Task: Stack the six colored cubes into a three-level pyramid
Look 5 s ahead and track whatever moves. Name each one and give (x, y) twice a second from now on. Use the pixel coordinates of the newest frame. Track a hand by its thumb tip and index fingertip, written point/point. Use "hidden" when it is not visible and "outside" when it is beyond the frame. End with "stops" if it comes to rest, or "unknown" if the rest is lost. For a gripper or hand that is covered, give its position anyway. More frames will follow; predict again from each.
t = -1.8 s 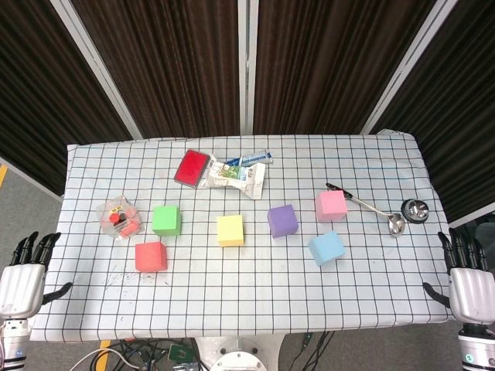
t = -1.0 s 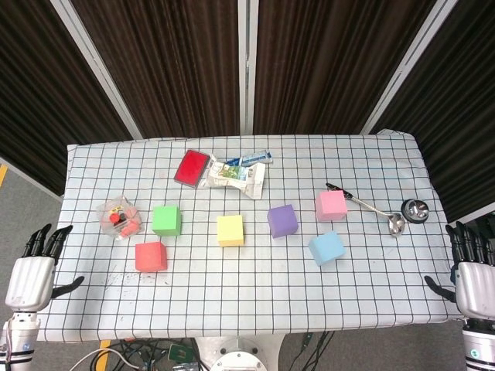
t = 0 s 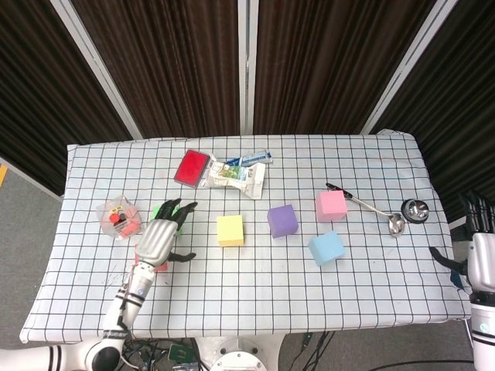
yellow cube: (230, 230) (230, 230) (230, 230) (235, 228) (241, 227) stops
left robot hand: (195, 254)/(196, 203) (217, 252)/(220, 203) (229, 247)/(232, 200) (236, 242)/(240, 195) (241, 240)/(248, 193) (242, 241)/(250, 195) (242, 242)/(250, 197) (236, 241)/(242, 195) (203, 235)/(207, 185) (166, 237)/(169, 190) (169, 235)/(175, 189)
right robot hand: (430, 248)/(462, 195) (437, 248)/(471, 195) (444, 249)/(480, 197) (443, 250)/(478, 199) (432, 249)/(461, 197) (431, 248)/(460, 197) (434, 248)/(467, 196) (430, 248)/(459, 195) (413, 244)/(432, 188) (377, 237)/(377, 179) (376, 236)/(377, 179)

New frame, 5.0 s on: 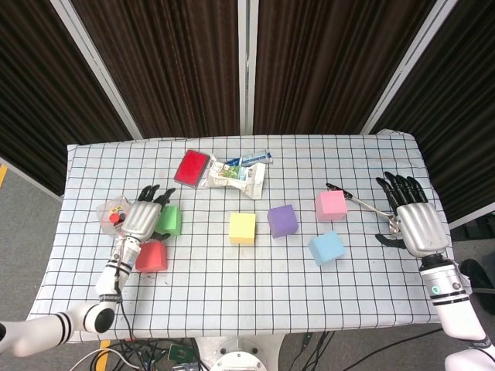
green cube: (166, 221) (177, 221) (200, 227) (210, 227) (213, 227) stops
left robot hand: (169, 235)/(175, 189) (180, 234)/(185, 187) (202, 239)/(209, 192) (213, 240)/(222, 194) (217, 239)/(225, 193) (219, 239)/(226, 193) (221, 240)/(228, 194) (222, 240)/(228, 195) (220, 241)/(228, 196) (189, 240)/(195, 192) (140, 244)/(140, 193)
right robot hand: (376, 236)/(377, 179) (377, 234)/(379, 178) (381, 235)/(384, 178) (389, 236)/(394, 179) (392, 236)/(398, 179) (393, 236)/(400, 179) (395, 236)/(401, 180) (397, 237)/(402, 182) (397, 238)/(402, 182) (373, 232)/(370, 178) (343, 231)/(331, 180)

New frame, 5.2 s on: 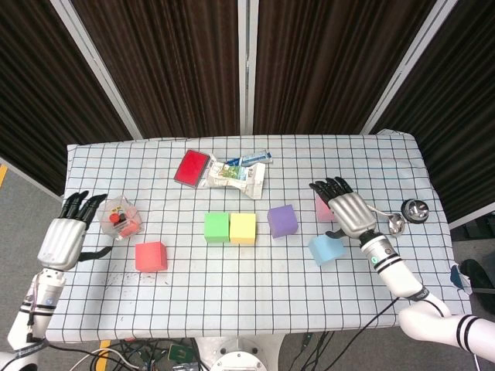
purple cube: (282, 221) (282, 221) (282, 221) (280, 222) (278, 227) (274, 230) (270, 229) (268, 228) stops
left robot hand: (111, 248)/(106, 196) (92, 255)/(80, 203) (85, 258)/(72, 206) stops
right robot hand: (326, 233)/(310, 185) (305, 237)/(285, 192) (290, 235)/(270, 191) (283, 233)/(267, 188) (280, 239)/(268, 191) (274, 241)/(264, 193) (270, 239)/(259, 191) (267, 238)/(255, 191) stops

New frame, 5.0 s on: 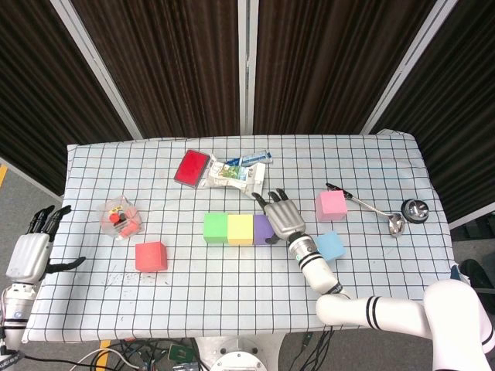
left robot hand: (85, 258)/(70, 206) (85, 258)/(70, 206) (84, 257)/(70, 206) (84, 257)/(70, 206) (85, 257)/(71, 205) (86, 257)/(73, 205) (89, 257)/(77, 206) (93, 259)/(82, 207) (97, 260)/(87, 208) (102, 262)/(94, 209) (104, 260)/(96, 208)
right robot hand: (266, 240)/(252, 193) (266, 240)/(252, 192) (266, 240)/(252, 193) (265, 241)/(251, 194) (266, 242)/(251, 196) (271, 236)/(258, 189) (284, 226)/(276, 179) (282, 224)/(276, 178) (279, 224)/(273, 178) stops

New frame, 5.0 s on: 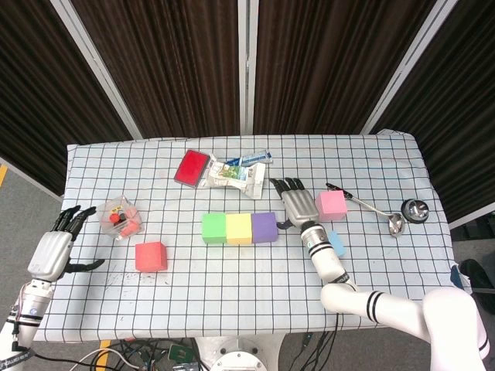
left robot hand: (104, 260)/(96, 208) (106, 261)/(98, 209) (141, 260)/(139, 206) (189, 253)/(189, 201) (201, 243)/(199, 196) (208, 243)/(205, 195) (211, 242)/(209, 195) stops
right robot hand: (277, 225)/(270, 179) (278, 223)/(273, 177) (299, 202)/(306, 145) (335, 211)/(357, 153) (340, 213)/(364, 154) (347, 217)/(370, 159) (357, 223)/(382, 167) (361, 224)/(386, 169) stops

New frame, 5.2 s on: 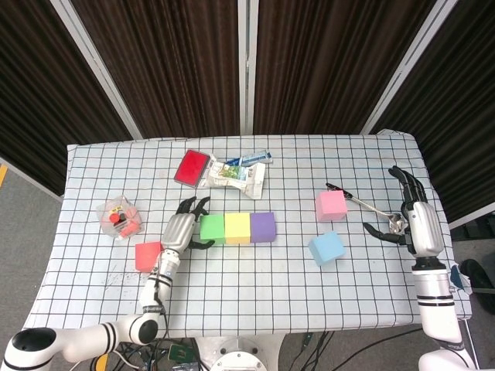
red cube: (151, 257) (151, 257) (151, 257) (151, 257) (151, 257) (151, 257) (151, 257) (151, 257) (151, 257) (164, 246) (172, 238)
left robot hand: (213, 242)/(210, 198) (215, 242)/(210, 198) (215, 243)/(211, 199) (215, 246)/(212, 201) (199, 247)/(196, 198) (162, 255)/(159, 204) (145, 271)/(143, 222) (149, 272)/(147, 225) (153, 270)/(150, 223) (165, 260)/(162, 210) (174, 252)/(171, 200)
right robot hand: (364, 224)/(389, 170) (364, 225)/(389, 171) (365, 226)/(390, 172) (366, 225)/(391, 172) (369, 225)/(394, 171) (372, 224)/(398, 170) (375, 223)/(402, 170) (376, 222)/(403, 170) (377, 222)/(404, 171) (380, 222)/(408, 171) (382, 223)/(411, 172)

